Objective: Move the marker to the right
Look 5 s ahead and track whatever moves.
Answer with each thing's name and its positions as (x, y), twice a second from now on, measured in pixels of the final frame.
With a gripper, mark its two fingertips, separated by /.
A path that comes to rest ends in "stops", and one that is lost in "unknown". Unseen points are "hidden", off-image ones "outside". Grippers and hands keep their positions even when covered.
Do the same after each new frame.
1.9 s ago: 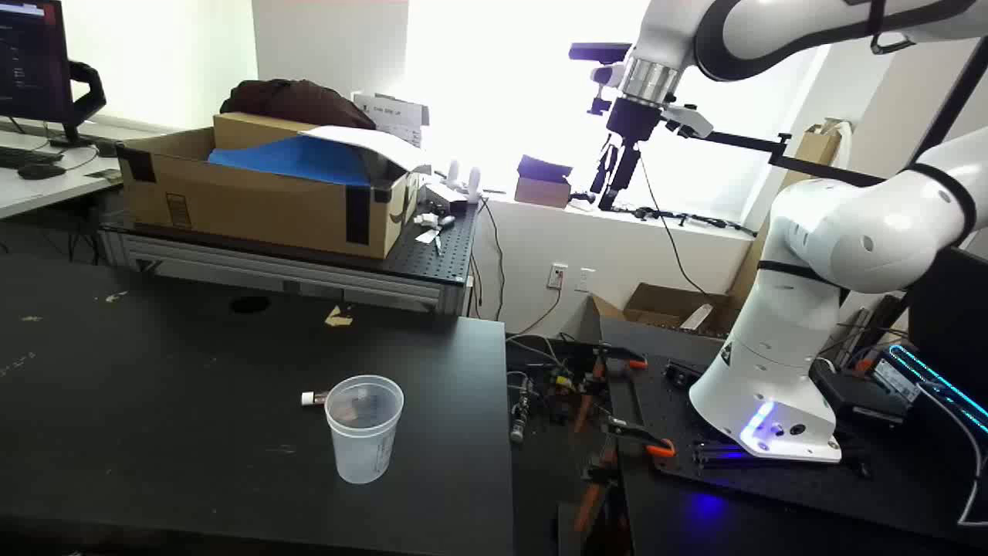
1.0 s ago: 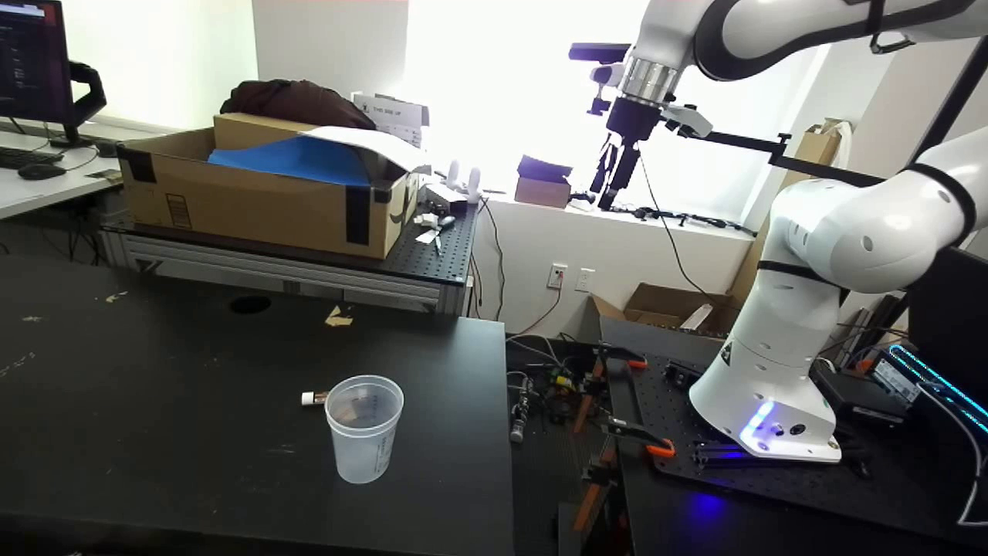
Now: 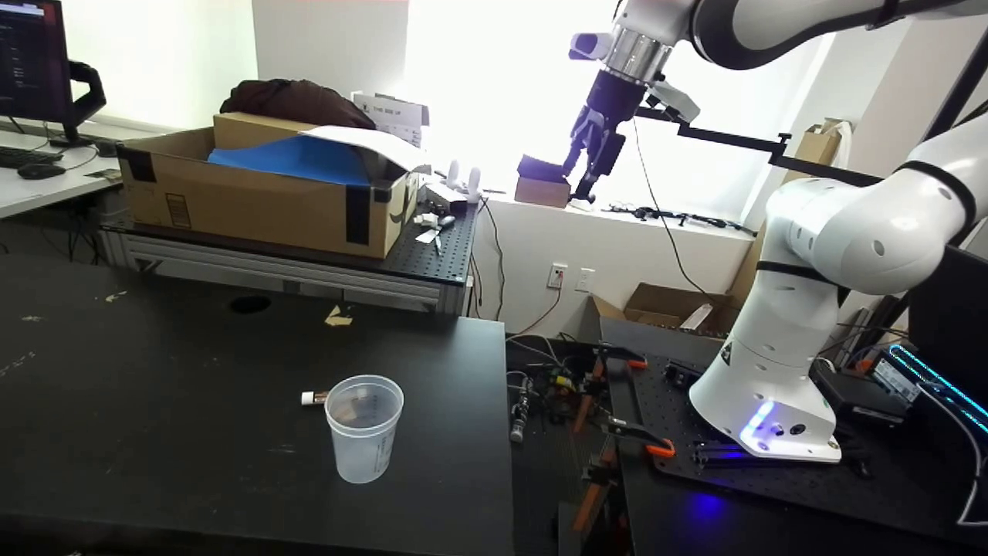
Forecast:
gripper: (566, 170)/(579, 193) (546, 185)/(572, 211) (529, 207)/(561, 228) (505, 233)/(537, 258) (496, 261)/(530, 287) (484, 287)/(521, 315) (477, 294)/(512, 323) (470, 292)/(506, 320) (448, 301)/(488, 327) (427, 326)/(466, 353) (406, 326)/(435, 358)

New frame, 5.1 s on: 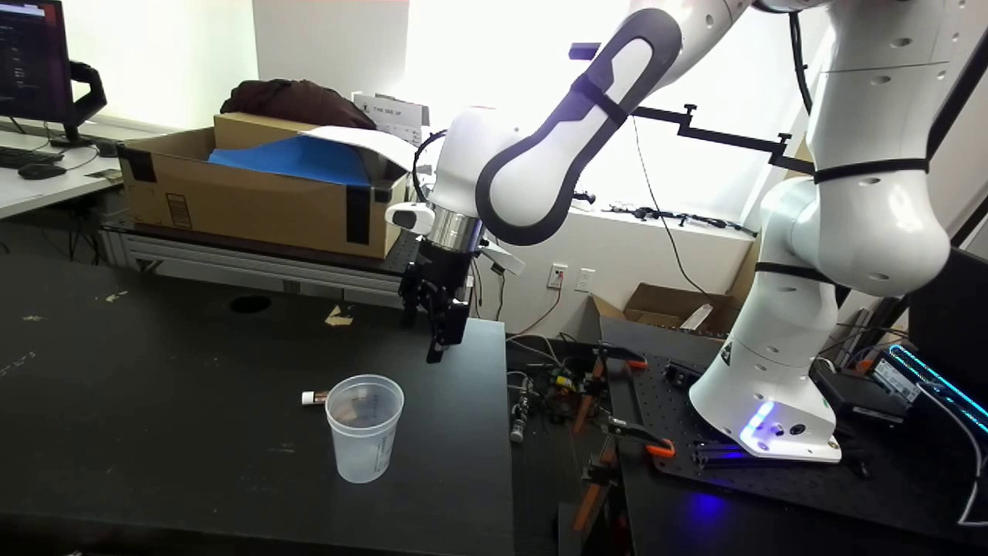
gripper: (406, 328)/(432, 359) (398, 338)/(423, 369) (386, 340)/(411, 372) (372, 345)/(395, 377) (355, 351)/(378, 384) (351, 361)/(371, 394) (348, 362)/(367, 396) (350, 367)/(369, 400) (351, 375)/(366, 402) (354, 387)/(358, 395) (353, 387)/(357, 394)

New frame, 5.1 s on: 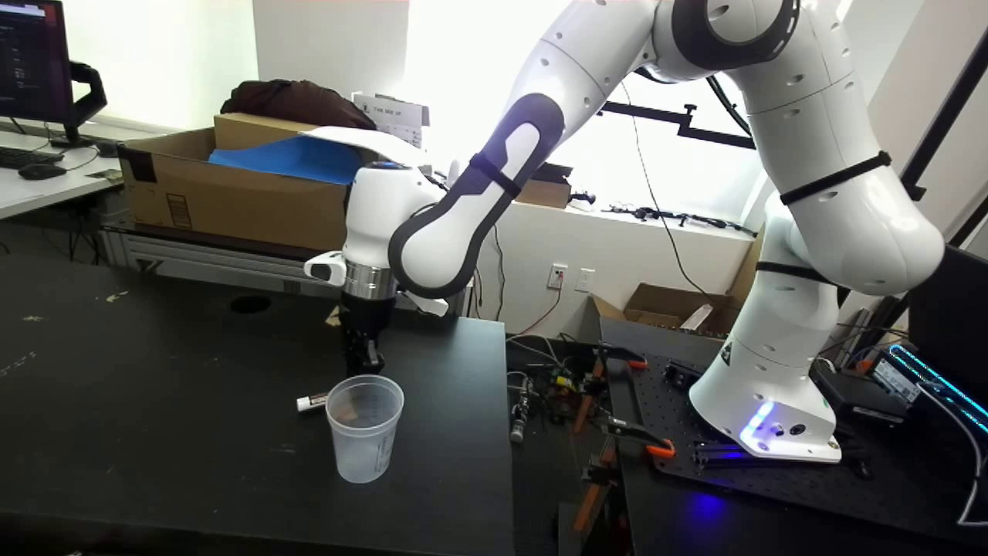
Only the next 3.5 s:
white marker with black cap: (338, 397) (321, 351) (338, 305) (369, 295) (389, 317) (394, 338) stops
gripper: (352, 386)/(355, 393) (333, 349)/(334, 356) (351, 296)/(350, 302) (385, 292)/(383, 297) (406, 307)/(404, 314) (406, 296)/(399, 316) (424, 256)/(418, 279) (448, 248)/(456, 269)

